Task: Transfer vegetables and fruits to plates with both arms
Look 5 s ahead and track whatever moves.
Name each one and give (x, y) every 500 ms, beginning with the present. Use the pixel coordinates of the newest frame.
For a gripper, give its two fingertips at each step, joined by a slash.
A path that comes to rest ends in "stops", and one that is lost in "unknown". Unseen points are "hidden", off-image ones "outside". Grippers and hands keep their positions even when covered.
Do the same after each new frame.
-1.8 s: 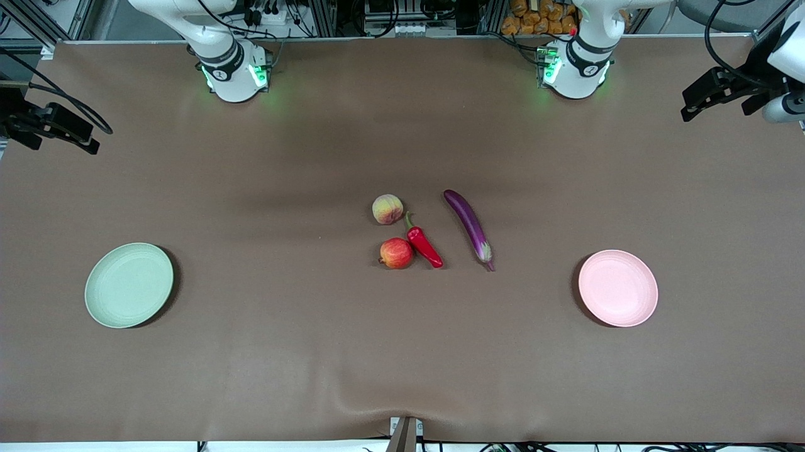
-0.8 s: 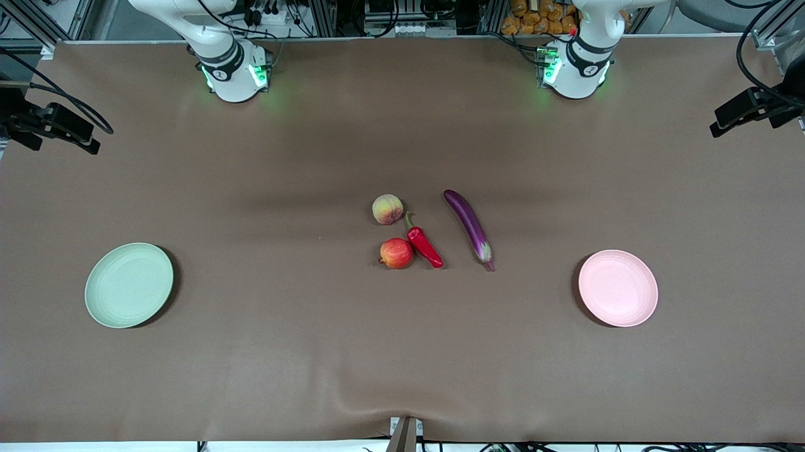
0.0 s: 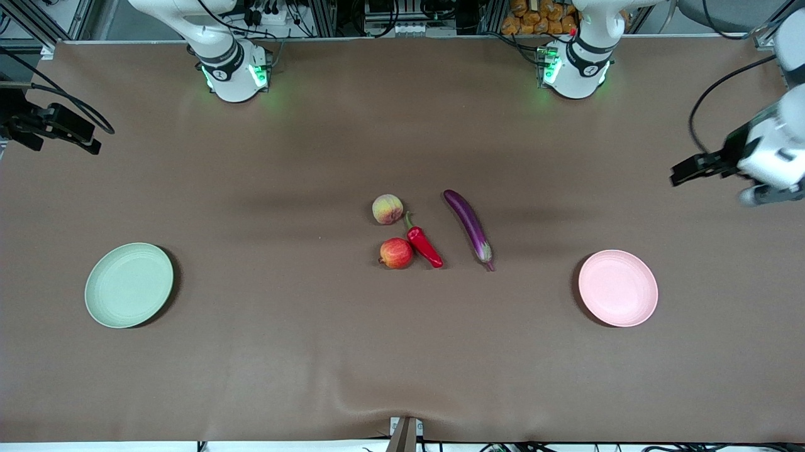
purple eggplant: (469, 227) (469, 227) (469, 227) (469, 227) (469, 228) (474, 230) (512, 237) (581, 245) (617, 254) (622, 259) (627, 264)
robot's left gripper: (676, 180)/(720, 170) (610, 203)/(650, 196) (513, 223)/(549, 217) (460, 217)/(492, 205) (460, 227)/(488, 213) (464, 229)/(478, 222) (506, 236)/(519, 232) (587, 246)/(601, 243) (613, 251)/(627, 250) (629, 256)/(643, 255) (630, 259)/(645, 259)
robot's right gripper: (42, 144)/(95, 147) (43, 143)/(96, 147) (44, 144)/(97, 147) (46, 141)/(99, 145) (46, 141)/(99, 145) (46, 141)/(99, 145) (48, 141)/(100, 144) (50, 141)/(103, 143) (53, 143)/(106, 145) (93, 188)/(139, 190) (168, 212)/(205, 221)

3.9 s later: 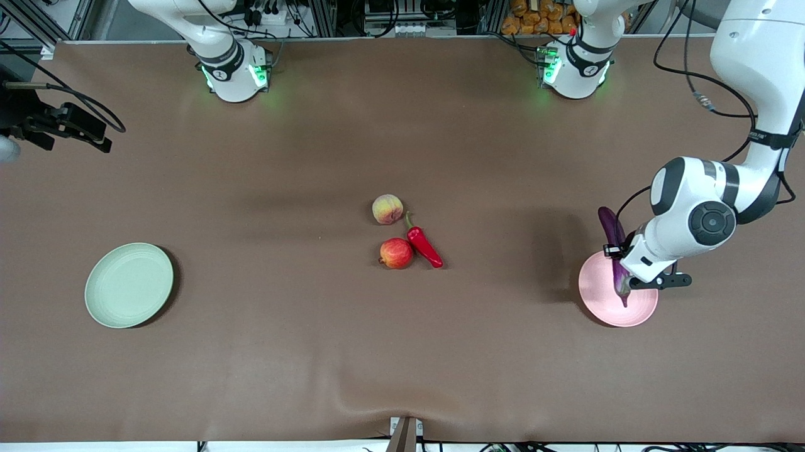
purple eggplant: (616, 254) (621, 259) (626, 264) (631, 269) (631, 270) (623, 271) stops
red pomegranate: (396, 254) (396, 254) (396, 254) (396, 254) (396, 254) (396, 254) (396, 254) (380, 254) (289, 255) (175, 257) (116, 262)
robot's left gripper: (614, 250)/(628, 249) (628, 256)/(642, 255) (630, 259)/(644, 259) (630, 264)/(644, 264) (630, 265)/(644, 265) (627, 270)/(662, 270) (621, 269)/(657, 269) (586, 262)/(622, 256) (544, 254)/(577, 243) (473, 247)/(504, 231) (424, 253)/(450, 233)
robot's right gripper: (53, 143)/(106, 145) (85, 177)/(133, 179) (155, 211)/(195, 217) (267, 228)/(293, 253) (343, 239)/(361, 270) (379, 242)/(397, 269) (380, 238)/(398, 264) (381, 244)/(396, 267) (265, 241)/(288, 264) (140, 244)/(171, 252) (85, 268)/(113, 267)

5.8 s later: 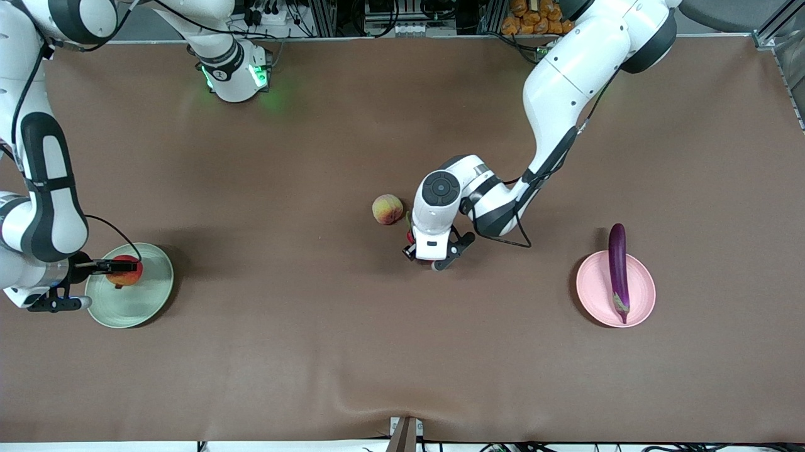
red chili pepper: (424, 245) (457, 272) (541, 278) (597, 283) (604, 287) (596, 290) stops
yellow-pink peach: (387, 210) (387, 210) (387, 210) (387, 210) (387, 210) (387, 211) (310, 217) (217, 241) (140, 275) (142, 288) (148, 293)
robot's left gripper: (417, 254)/(432, 240) (458, 280)/(467, 273) (541, 282)/(552, 277) (606, 285)/(617, 281) (603, 291)/(622, 285) (624, 296)/(661, 286) (664, 277)/(710, 263) (665, 216)/(716, 200) (696, 181)/(749, 172) (688, 141)/(739, 133) (682, 127)/(735, 121)
robot's right gripper: (101, 267)/(133, 265) (150, 253)/(179, 265) (251, 219)/(280, 243) (346, 199)/(370, 224) (367, 192)/(389, 215) (375, 197)/(393, 217) (305, 206)/(325, 224) (168, 243)/(196, 246) (117, 279)/(144, 276) (121, 291)/(146, 286) (113, 297)/(149, 290)

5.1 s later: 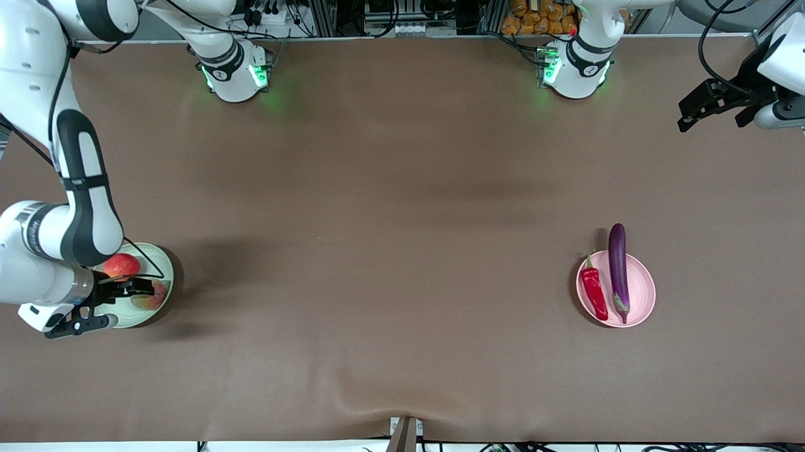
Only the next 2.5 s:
robot's left gripper: (682, 127)/(736, 121) (688, 128)/(742, 122) (689, 131)/(744, 124) (692, 133)/(746, 126) (689, 125)/(744, 118) (693, 114)/(750, 108)
robot's right gripper: (113, 298)/(149, 290) (93, 289)/(137, 272) (73, 220)/(125, 216) (73, 173)/(127, 172) (70, 157)/(123, 155) (50, 152)/(105, 151)

